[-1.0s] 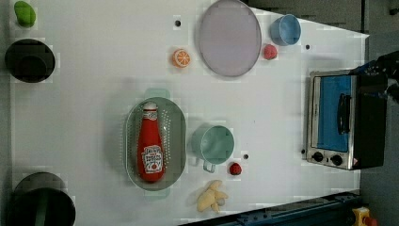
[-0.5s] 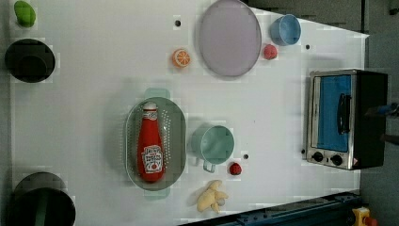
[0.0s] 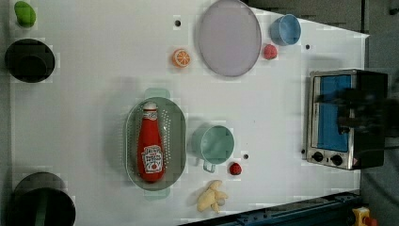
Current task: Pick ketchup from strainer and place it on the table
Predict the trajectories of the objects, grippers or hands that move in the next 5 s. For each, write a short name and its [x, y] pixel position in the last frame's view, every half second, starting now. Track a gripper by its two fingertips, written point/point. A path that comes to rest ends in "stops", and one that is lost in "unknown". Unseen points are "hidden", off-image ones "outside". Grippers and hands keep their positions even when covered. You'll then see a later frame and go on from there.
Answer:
red plush ketchup bottle: [150, 146] [150, 146] [150, 146] [150, 146] [150, 146] [152, 145] [160, 143] [169, 130] [221, 102] [289, 71] [314, 80]
black robot gripper: [317, 99]/[339, 121] [213, 128]/[233, 135] [164, 153]/[181, 159] [153, 152]/[173, 155] [142, 157]/[165, 156] [142, 155]/[161, 155] [149, 153]/[168, 154] [154, 140]/[177, 145] [207, 108]/[232, 117] [277, 70]/[299, 86] [304, 81]/[324, 93]

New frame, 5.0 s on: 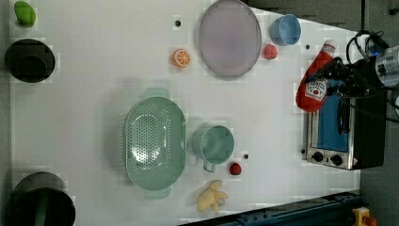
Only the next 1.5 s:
red plush ketchup bottle: [315, 79] [292, 94] [274, 107] [255, 121]
black robot gripper: [306, 80]/[326, 92] [284, 95]/[302, 105] [291, 89]/[311, 101] [298, 83]/[320, 96]

